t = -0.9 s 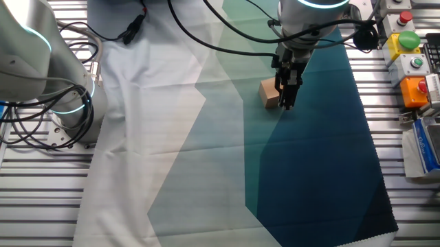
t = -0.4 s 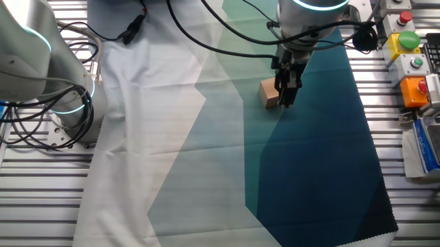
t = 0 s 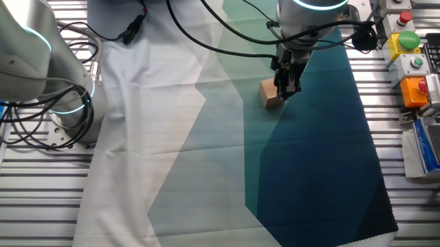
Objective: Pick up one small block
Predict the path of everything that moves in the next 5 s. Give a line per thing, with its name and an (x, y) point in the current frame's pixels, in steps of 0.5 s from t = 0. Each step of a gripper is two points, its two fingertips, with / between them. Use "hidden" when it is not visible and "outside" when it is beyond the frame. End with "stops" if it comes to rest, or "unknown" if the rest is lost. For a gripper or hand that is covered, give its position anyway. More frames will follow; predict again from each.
gripper: (280, 81)/(281, 99) (280, 89)/(280, 90) (280, 90)/(280, 90) (280, 90)/(280, 90) (280, 90)/(280, 90) (280, 90)/(280, 90) (277, 91)/(277, 91) (279, 93)/(279, 93) (280, 94)/(280, 94) (280, 85)/(281, 89) (278, 78)/(282, 94)

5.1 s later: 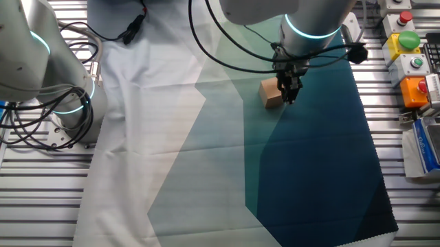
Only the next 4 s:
small wooden block: (273, 93) (273, 93) (273, 93) (273, 93) (273, 93) (275, 92) (278, 89) (278, 83) (278, 82)
gripper: (278, 78)/(282, 94) (273, 73)/(282, 104) (270, 73)/(278, 105) (268, 77)/(276, 105) (269, 81)/(275, 103) (272, 83)/(276, 101) (276, 82)/(281, 100) (277, 73)/(282, 92) (277, 72)/(282, 92)

